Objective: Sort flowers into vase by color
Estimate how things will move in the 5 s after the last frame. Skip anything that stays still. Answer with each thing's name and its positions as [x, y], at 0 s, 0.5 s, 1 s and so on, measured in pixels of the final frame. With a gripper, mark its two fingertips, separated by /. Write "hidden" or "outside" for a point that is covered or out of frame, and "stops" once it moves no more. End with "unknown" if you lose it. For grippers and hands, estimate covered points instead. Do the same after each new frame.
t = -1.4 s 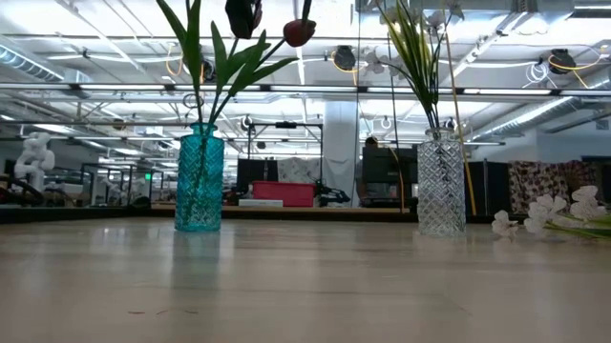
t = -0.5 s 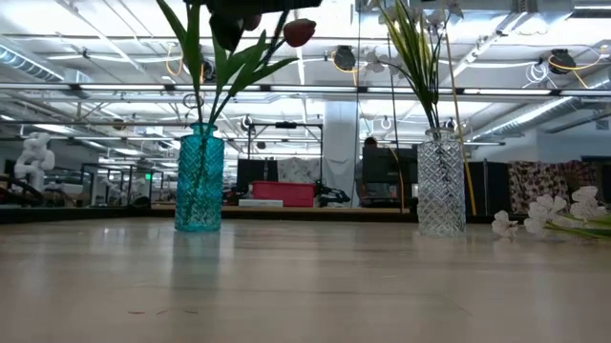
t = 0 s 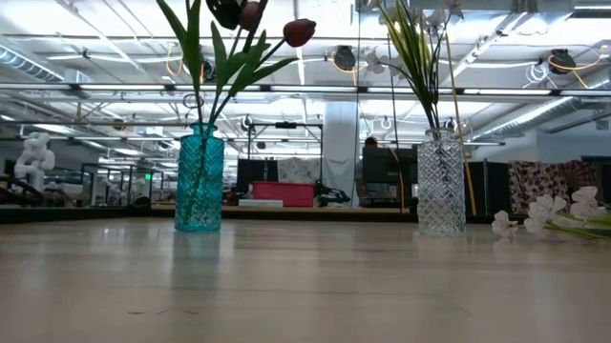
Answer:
white flower bunch with green stem: [258, 17] [268, 15] [278, 13] [286, 11] [288, 11] [289, 11] hidden [507, 25] [502, 15] [488, 8] [480, 16]
robot's left gripper: outside outside outside outside outside outside outside outside [402, 35]/outside [402, 32]/outside [403, 30]/outside

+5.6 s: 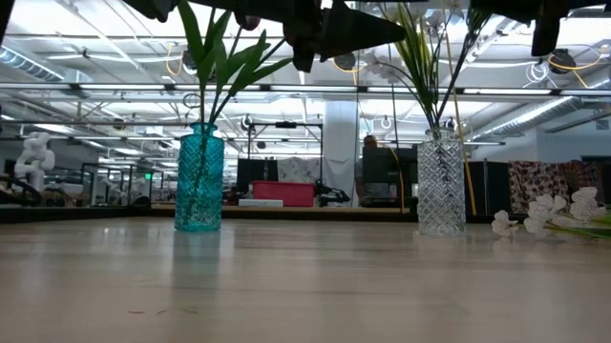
white flower bunch with green stem: [475, 23] [474, 25] [475, 19] [476, 16] [472, 26] [468, 30] [467, 28] [465, 27] [463, 25] [461, 31] [457, 37]
robot's left gripper: [403, 32]/outside [405, 22]/outside [402, 34]/outside [401, 35]/outside [402, 35]/outside [401, 39]/[424, 4] stops
robot's right gripper: [472, 1]/[472, 1] [470, 3]/[470, 3] outside outside [464, 8]/[464, 8] [458, 16]/[458, 16] [456, 12]/[456, 12] [456, 4]/[456, 5] outside [455, 7]/[455, 8] [447, 18]/[447, 19]

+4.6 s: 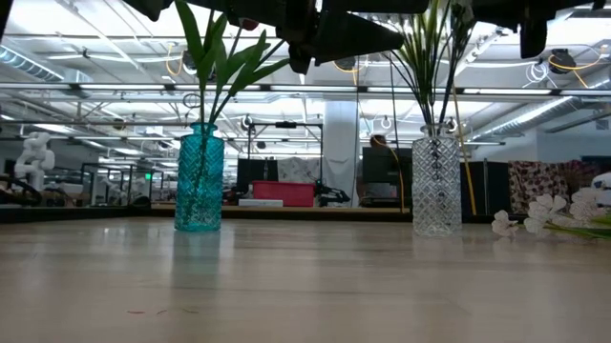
white flower bunch with green stem: [460, 32] [456, 38] [453, 42] [454, 44] stops
robot's left gripper: [401, 41]/[423, 7] [401, 41]/[423, 7] [401, 42]/[423, 9] [398, 50]/[420, 19] [395, 59]/[416, 31] [395, 61]/[415, 34] [394, 64]/[415, 35] [389, 74]/[410, 47] [384, 81]/[403, 55] stops
robot's right gripper: [454, 10]/[454, 11] [445, 21]/[445, 21] [437, 29]/[437, 29] [437, 28]/[438, 31] [441, 14]/[445, 33] [454, 41]/[458, 63] [472, 86]/[473, 107] [540, 119]/[544, 158] outside outside outside

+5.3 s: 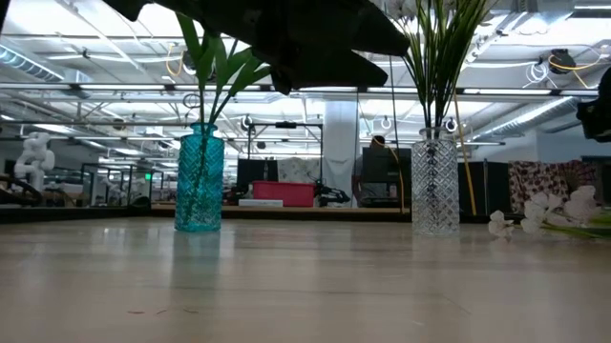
white flower bunch with green stem: [564, 216] [563, 209] [556, 71] hidden hidden [535, 25] [542, 19] hidden hidden hidden hidden
robot's left gripper: [384, 79]/[403, 51] [383, 74]/[403, 41] [395, 15]/outside outside outside outside outside outside outside outside outside

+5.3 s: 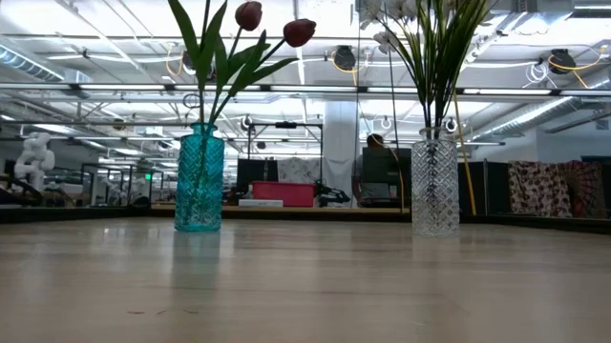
robot's right gripper: outside outside outside outside outside outside outside outside [527, 63]/[521, 79] [471, 122]/[483, 126] [445, 119]/[466, 119]

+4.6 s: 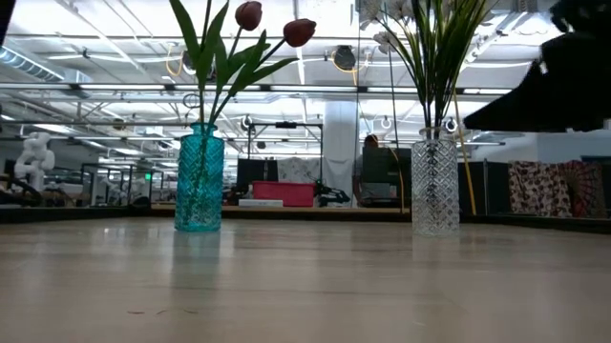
white flower bunch with green stem: [420, 17] [419, 17] [418, 17] [416, 18] [416, 19] [417, 22] [417, 30] [417, 43] [419, 50] stops
robot's left gripper: outside outside outside outside outside outside outside [418, 3]/[420, 1] [398, 19]/[421, 6] outside outside
robot's right gripper: [465, 124]/[479, 126] [443, 120]/[465, 119] [429, 126]/[452, 126] [414, 133]/[438, 131] [418, 132]/[433, 132] stops

